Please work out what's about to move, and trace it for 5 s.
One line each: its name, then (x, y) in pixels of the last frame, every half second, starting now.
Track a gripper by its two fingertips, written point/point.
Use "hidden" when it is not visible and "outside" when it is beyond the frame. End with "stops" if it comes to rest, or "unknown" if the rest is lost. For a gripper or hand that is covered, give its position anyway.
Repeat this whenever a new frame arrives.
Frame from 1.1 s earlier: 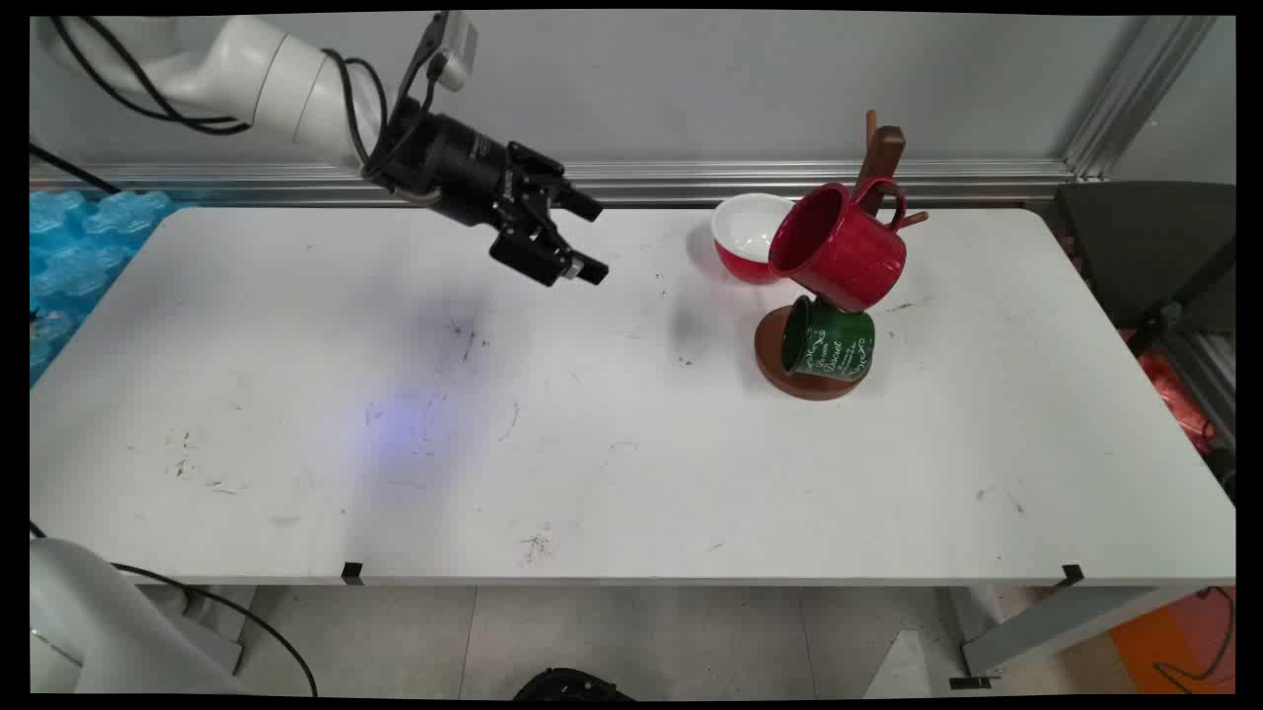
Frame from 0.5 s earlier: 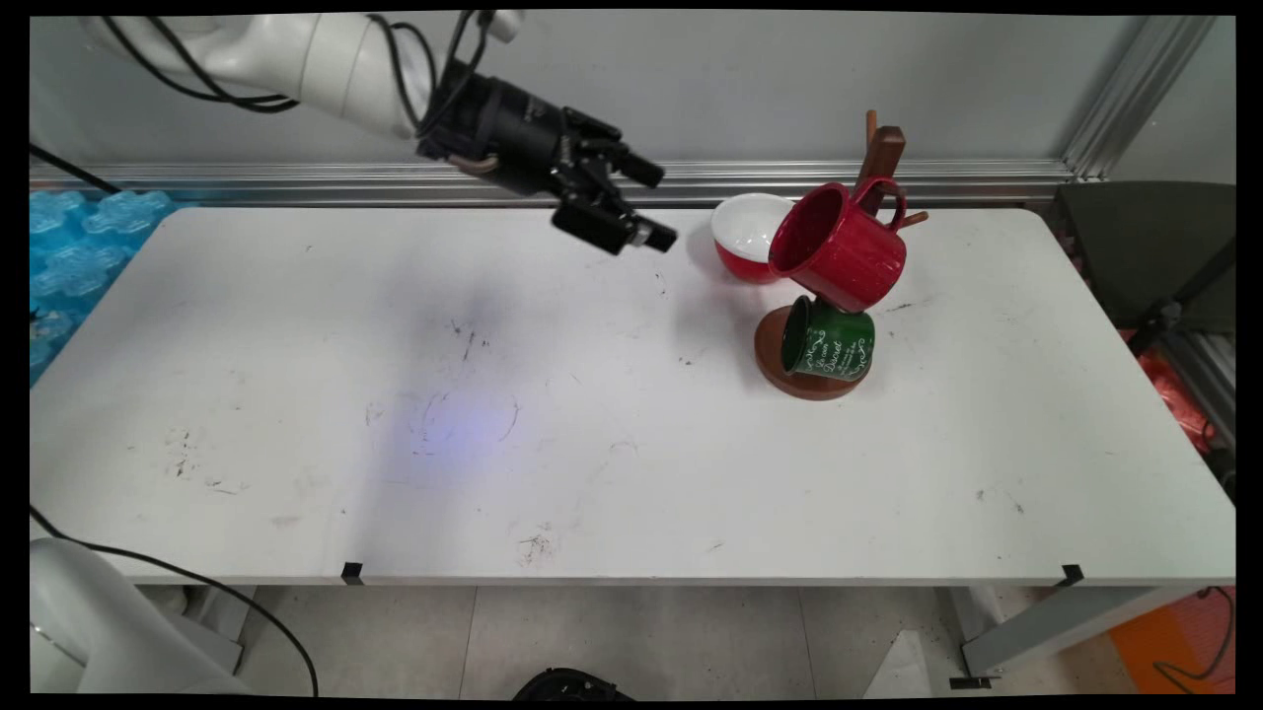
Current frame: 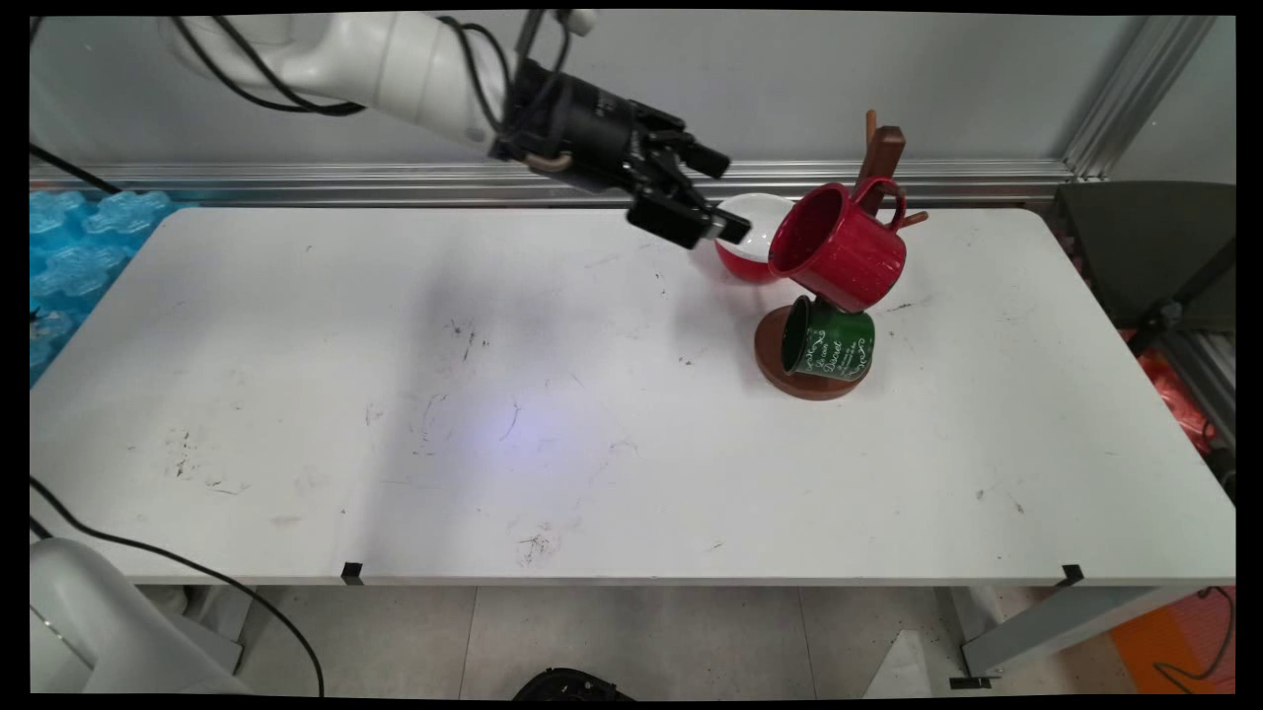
red mug: (841, 245) (841, 245) (841, 245) (841, 245) (848, 238) (859, 232) (860, 236) (857, 245) (804, 266) (720, 282) (630, 283)
black robot gripper: (746, 233)/(726, 168) (801, 242)/(776, 171) (821, 267)/(797, 197) (836, 278)/(814, 217) (845, 267)/(829, 245) (855, 263)/(841, 249) (854, 269)/(840, 254) (848, 278)/(834, 263) (790, 299)/(778, 284) (701, 314)/(694, 297) (609, 315)/(606, 297)

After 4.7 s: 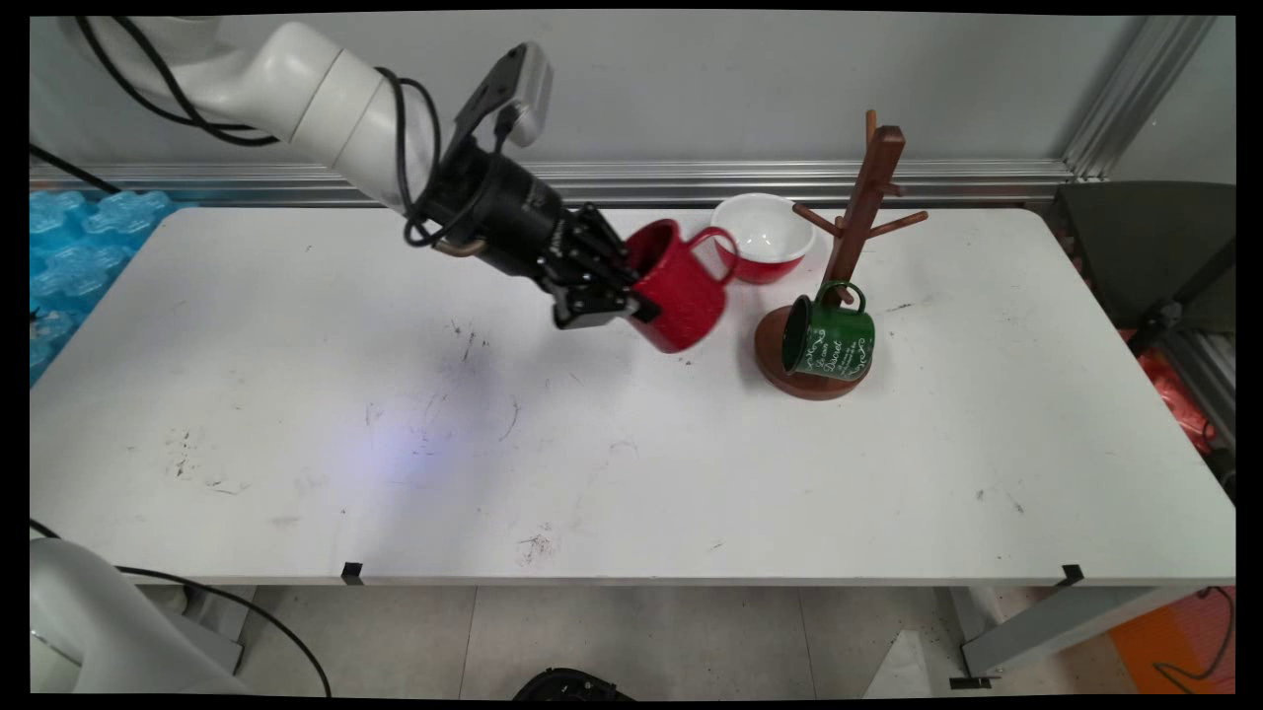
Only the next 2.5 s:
red mug: (675, 284) (590, 282) (563, 270) (547, 269) (535, 276) (531, 285)
black robot gripper: (653, 316)/(649, 298) (570, 314)/(568, 296) (544, 300)/(542, 282) (529, 298)/(527, 281) (520, 306)/(518, 289) (515, 316)/(514, 298)

